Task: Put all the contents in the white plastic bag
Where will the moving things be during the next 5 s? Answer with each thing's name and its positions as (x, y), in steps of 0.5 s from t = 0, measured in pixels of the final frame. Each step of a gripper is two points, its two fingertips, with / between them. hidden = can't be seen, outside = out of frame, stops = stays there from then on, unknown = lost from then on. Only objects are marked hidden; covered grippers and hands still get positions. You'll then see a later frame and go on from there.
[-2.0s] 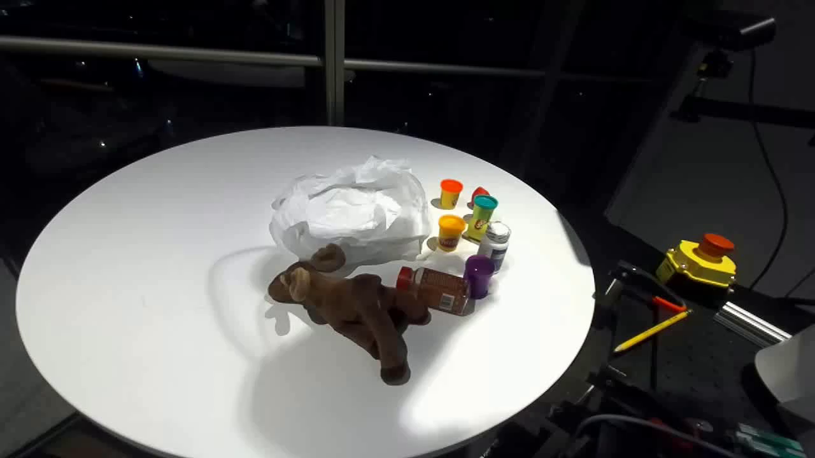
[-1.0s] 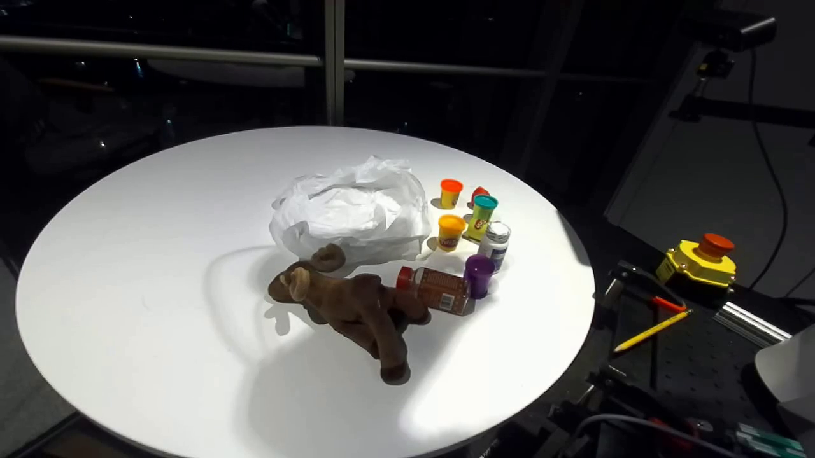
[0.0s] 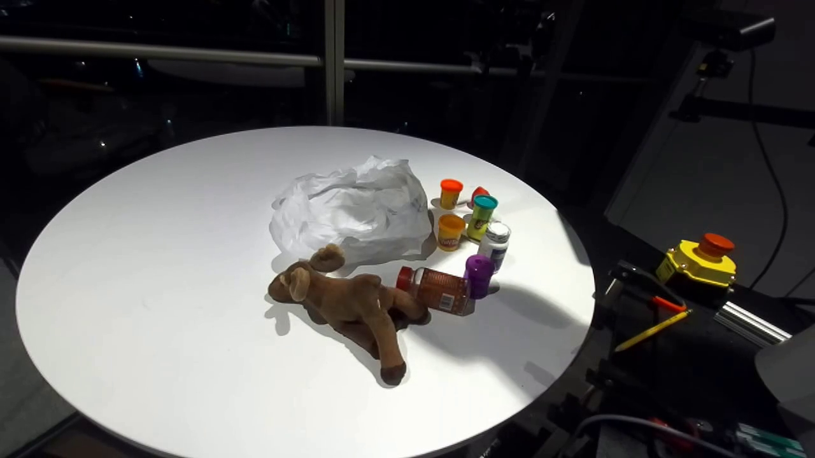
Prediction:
yellow tub with red-orange lid: (451, 193) (451, 193) (451, 193) (451, 193) (451, 193) (448, 169) (432, 166) (410, 175) (388, 183) (384, 188) (383, 190)
gripper: (518, 87)/(481, 90) (491, 147)/(455, 152) (476, 169)/(440, 171) (470, 178)/(434, 179) (464, 190)/(439, 191) (461, 179)/(441, 179) (430, 129)/(407, 126) (398, 159)/(374, 157) (396, 181)/(374, 181) (414, 152)/(374, 149) (480, 148)/(438, 144)

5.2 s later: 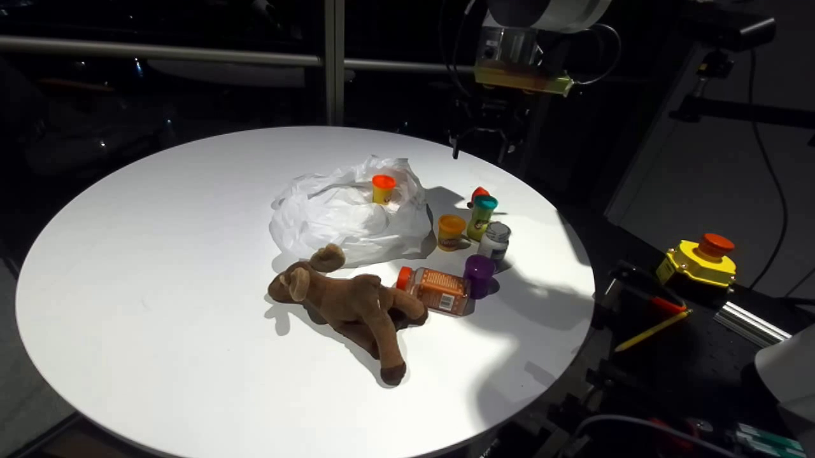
green tub with teal lid: (483, 211) (483, 211) (483, 211) (483, 211) (480, 205) (451, 177) (413, 171) (401, 190) (407, 204) stops
gripper: (500, 162)/(457, 158) (508, 188)/(466, 184) (512, 203)/(471, 199) (498, 202)/(475, 199) (497, 199)/(474, 196) (473, 162)/(448, 160) (419, 157)/(393, 153) (416, 185)/(391, 182) (429, 185)/(394, 182) (466, 137)/(424, 128) (502, 171)/(462, 166)

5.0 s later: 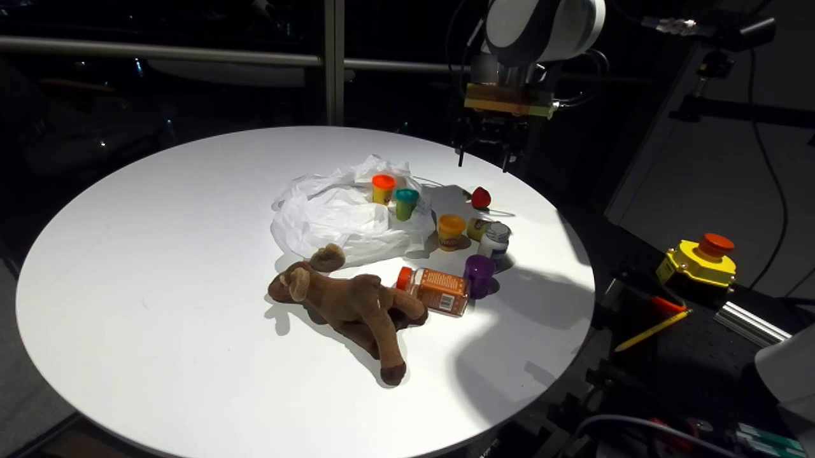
red toy strawberry: (480, 198) (480, 198) (480, 198) (480, 198) (473, 187) (436, 155) (385, 150) (356, 191) (345, 194) stops
gripper: (502, 171)/(462, 166) (502, 188)/(464, 186) (501, 195)/(464, 193) (499, 202)/(464, 200) (489, 204)/(469, 202) (451, 150)/(430, 145) (386, 162)/(361, 156) (369, 201)/(345, 198) (359, 191)/(329, 185) (393, 174)/(349, 168) (462, 180)/(426, 188)

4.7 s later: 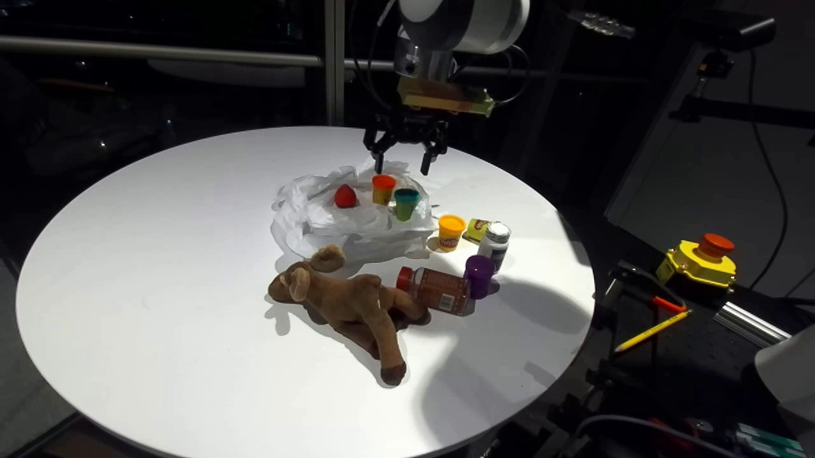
yellow tub with yellow-orange lid: (451, 232) (451, 232) (451, 232) (451, 232) (450, 231) (450, 229) (448, 206) (391, 193) (376, 196) (364, 200) (355, 204)
gripper: (423, 173)/(381, 173) (484, 193)/(452, 205) (478, 211)/(448, 226) (476, 215)/(449, 234) (472, 216)/(446, 236) (457, 223)/(442, 234) (456, 199)/(441, 210) (404, 181)/(382, 191) (370, 192)/(347, 200) (370, 186)/(342, 196) (405, 163)/(364, 173)

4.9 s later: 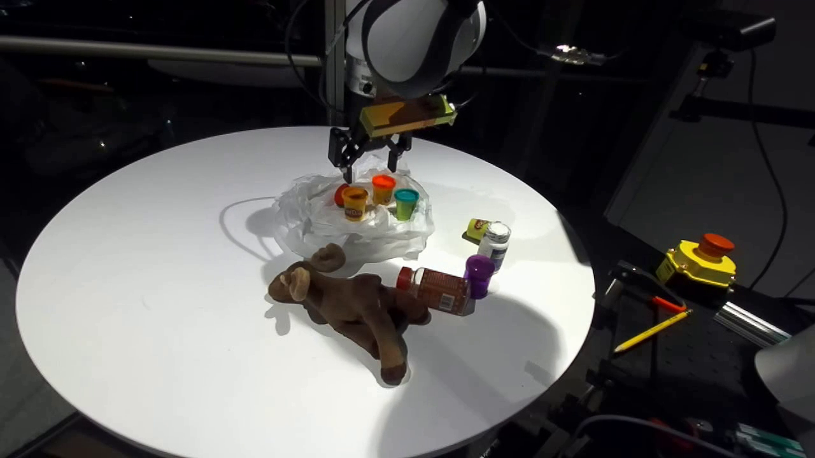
white pill bottle: (494, 246) (494, 246) (494, 246) (494, 246) (494, 246) (488, 233) (474, 206) (423, 174) (385, 180) (377, 193) (378, 196)
gripper: (389, 169)/(349, 181) (467, 160)/(426, 169) (507, 189)/(466, 195) (516, 214)/(478, 223) (521, 226)/(485, 238) (511, 236)/(491, 243) (501, 215)/(482, 221) (437, 147)/(412, 150) (395, 179)/(371, 182) (391, 183)/(369, 185) (406, 178)/(369, 179)

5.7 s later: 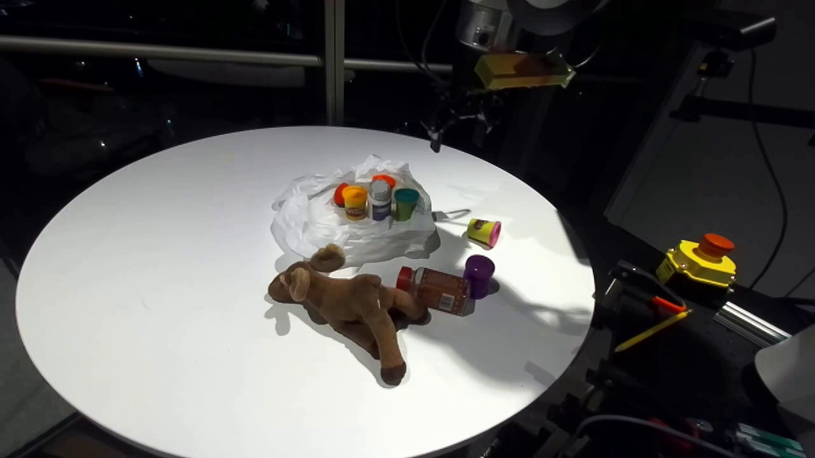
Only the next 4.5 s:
yellow tub with pink lid: (484, 233) (484, 233) (484, 233) (484, 233) (485, 228) (449, 183) (379, 181) (335, 210) (325, 224) (325, 224)
gripper: (474, 143)/(435, 150) (497, 177)/(463, 187) (503, 205)/(472, 220) (502, 223)/(474, 241) (490, 227)/(476, 236) (461, 183)/(444, 190) (377, 177)/(354, 183) (339, 207)/(317, 212) (340, 191)/(298, 199) (395, 174)/(346, 185)

